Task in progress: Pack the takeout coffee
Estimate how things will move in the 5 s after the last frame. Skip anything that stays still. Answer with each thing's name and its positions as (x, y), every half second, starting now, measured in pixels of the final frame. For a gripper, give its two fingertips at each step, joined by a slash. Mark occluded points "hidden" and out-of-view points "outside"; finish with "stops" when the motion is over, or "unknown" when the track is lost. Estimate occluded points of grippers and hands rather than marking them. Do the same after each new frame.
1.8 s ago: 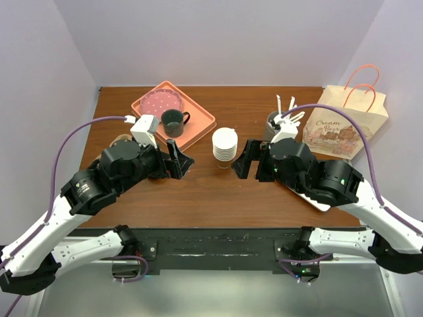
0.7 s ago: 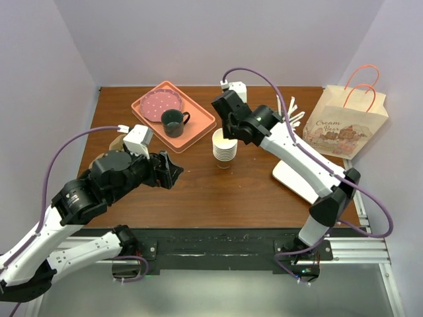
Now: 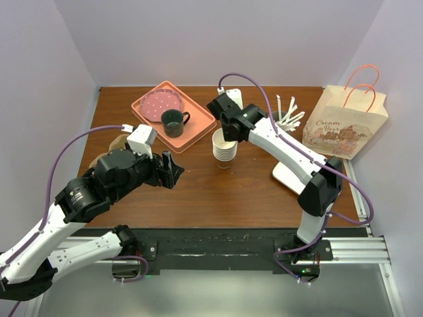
single paper cup: (225, 142) (225, 142) (223, 139) (226, 137) (237, 135) (235, 128) (232, 115) (227, 145) (222, 178) (223, 185) (226, 186)
stack of paper cups: (225, 149) (225, 149) (223, 147) (230, 143) (237, 143) (237, 143) (241, 142) stops
robot's left gripper: (160, 160)/(183, 168) (162, 160)/(185, 168) (162, 160)/(186, 168) (164, 159)/(187, 167) (165, 160)/(188, 168) (167, 160)/(190, 169) (168, 160)/(191, 167) (159, 163)/(184, 163) (154, 168)/(176, 162) (153, 172)/(175, 165) (150, 166)/(166, 163)
robot's right gripper: (233, 135)/(239, 134) (237, 133)/(238, 133) (237, 133)/(237, 133) (235, 128)/(235, 128) (249, 130)/(249, 130) (248, 124)/(248, 124) (247, 111)/(247, 111) (230, 169)/(230, 169) (233, 176)/(233, 176) (234, 180)/(235, 180) (237, 174)/(243, 174)

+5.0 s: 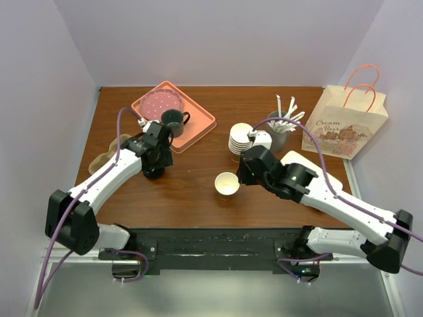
black cup lid: (153, 163) (153, 163) (153, 163) (153, 163) (153, 163) (153, 163) (153, 163) (166, 155) (194, 172) (206, 191) (208, 194)
robot's left gripper: (150, 165)/(165, 163) (154, 161)/(164, 161) (159, 162)/(162, 162) (161, 159)/(162, 159) (161, 159)/(161, 159) (160, 160)/(162, 160) (160, 162)/(160, 162) (171, 151)/(171, 151) (203, 167)/(203, 167) (208, 193)/(208, 193) (210, 195)/(210, 195)
robot's right gripper: (237, 173)/(243, 172) (242, 171)/(247, 171) (242, 168)/(247, 168) (242, 168)/(247, 167) (243, 168)/(248, 167) (245, 167)/(249, 166) (244, 168)/(249, 167) (236, 167)/(242, 164) (223, 182)/(230, 161) (219, 194)/(217, 171) (218, 201)/(212, 182)

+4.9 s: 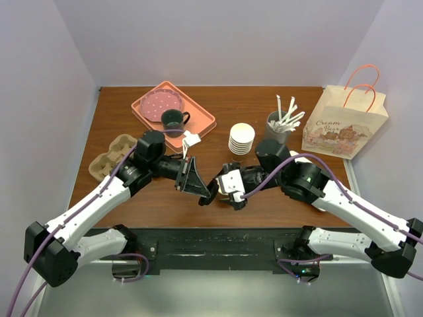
black cup lid: (209, 192) (207, 201) (205, 209) (215, 181) (222, 172) (222, 178) (222, 179) (223, 179) (224, 179) (225, 180) (227, 181)
robot's left gripper: (210, 195)/(210, 195) (212, 197)/(212, 197) (213, 174)/(215, 175) (177, 124)/(195, 125) (180, 156)/(195, 159) (200, 167)/(210, 172) (204, 169)/(212, 173) (208, 177)/(216, 181) (213, 180)/(217, 182) stops
robot's right gripper: (219, 201)/(213, 180) (216, 199)/(212, 187) (216, 205)/(214, 201) (207, 193)/(209, 190) (227, 174)/(230, 174) (226, 181)/(229, 181) (226, 181)/(228, 182) (226, 180)/(228, 180) (227, 182)/(230, 182) (227, 182)/(231, 183) (230, 182)/(235, 183)

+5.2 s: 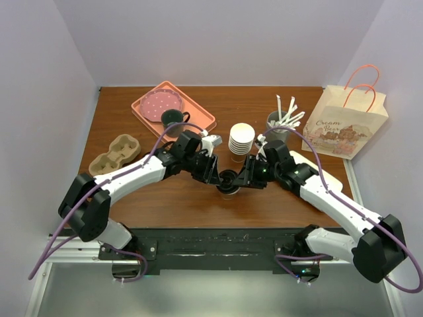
robot's left gripper: (215, 181)/(220, 183) (214, 175)/(225, 180) (212, 176)/(223, 180) (213, 177)/(223, 181) (204, 178)/(218, 181) (209, 180)/(219, 183) (210, 182)/(220, 183) stops

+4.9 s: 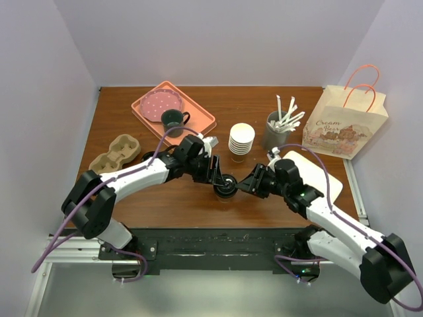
robot's left gripper: (212, 183)/(221, 184) (214, 180)/(222, 184) (218, 179)/(224, 185) (217, 180)/(224, 185) (218, 181)/(224, 186) (218, 181)/(224, 186) (219, 181)/(225, 186) (224, 180)/(229, 185) stops
robot's right gripper: (236, 186)/(241, 189) (234, 185)/(242, 186) (235, 186)/(241, 186) (240, 194)/(245, 196) (237, 192)/(241, 194) (238, 192)/(239, 193) (241, 189)/(245, 190) (244, 177)/(248, 178) (240, 180)/(243, 180) stops

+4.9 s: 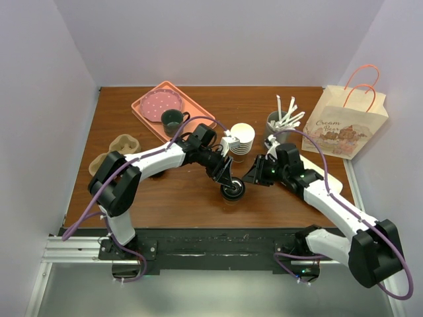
robot's left gripper: (227, 181)/(231, 186) (227, 181)/(231, 186) (226, 182)/(230, 186) (224, 180)/(230, 185) (214, 173)/(228, 181) (182, 154)/(203, 159) (162, 164)/(185, 166) (165, 167)/(186, 169) (195, 191)/(204, 192) (207, 191)/(215, 191) (210, 191)/(217, 191)
robot's right gripper: (242, 179)/(246, 180) (242, 182)/(244, 182) (243, 183)/(244, 184) (244, 168)/(249, 169) (247, 167)/(261, 167) (227, 182)/(245, 178) (221, 187)/(241, 182) (222, 188)/(241, 183) (224, 188)/(239, 184) stops

